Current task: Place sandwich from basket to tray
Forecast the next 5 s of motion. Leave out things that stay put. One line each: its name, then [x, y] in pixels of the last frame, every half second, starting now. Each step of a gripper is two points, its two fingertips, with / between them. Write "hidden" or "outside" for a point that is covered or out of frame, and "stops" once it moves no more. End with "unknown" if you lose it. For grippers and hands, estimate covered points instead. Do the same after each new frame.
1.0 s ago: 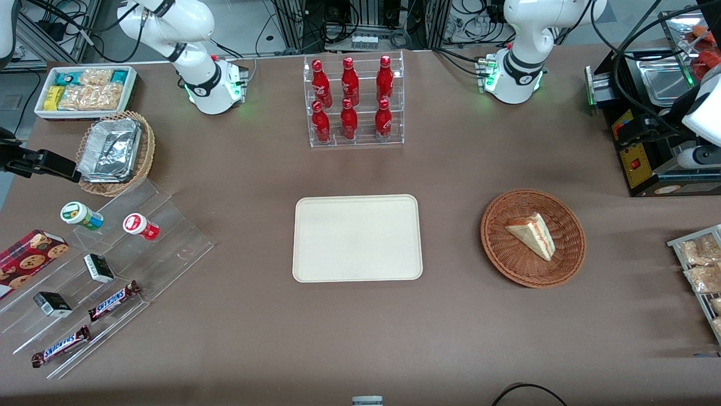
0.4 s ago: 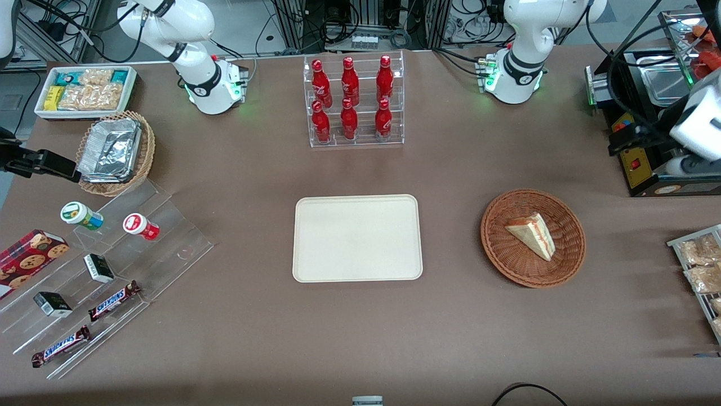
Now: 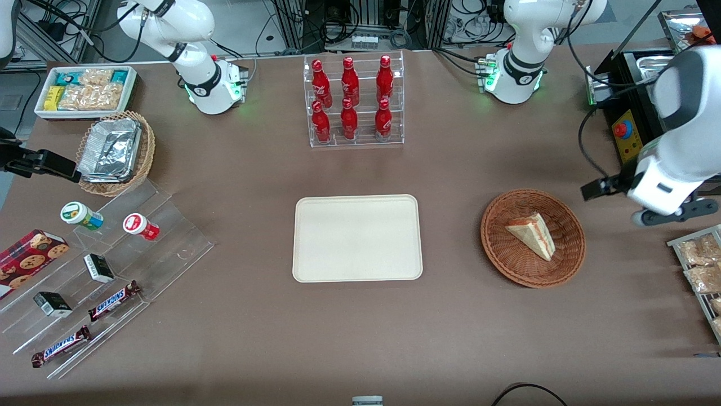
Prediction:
triangular sandwich: [533, 235] [533, 235] [533, 237] [533, 238] [533, 238] [536, 232] [480, 220] [404, 226] [368, 235] [358, 237] [358, 236]
gripper: [585, 198]/[624, 188] [552, 224]/[577, 205] [531, 228]/[553, 207] [524, 233]/[546, 214] [526, 232]/[537, 221] [533, 226]/[537, 222] [479, 198]/[484, 196] [391, 202]/[396, 201] [356, 215]/[361, 215] [356, 222]/[361, 222] [342, 227]/[368, 224]

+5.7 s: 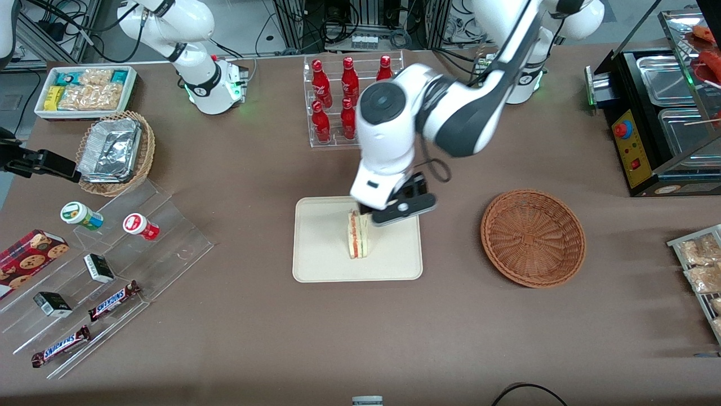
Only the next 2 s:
gripper: [376, 216]/[412, 204] [439, 203]/[477, 184] [531, 198]/[574, 181] [608, 183]/[656, 175] [642, 154]/[692, 153]

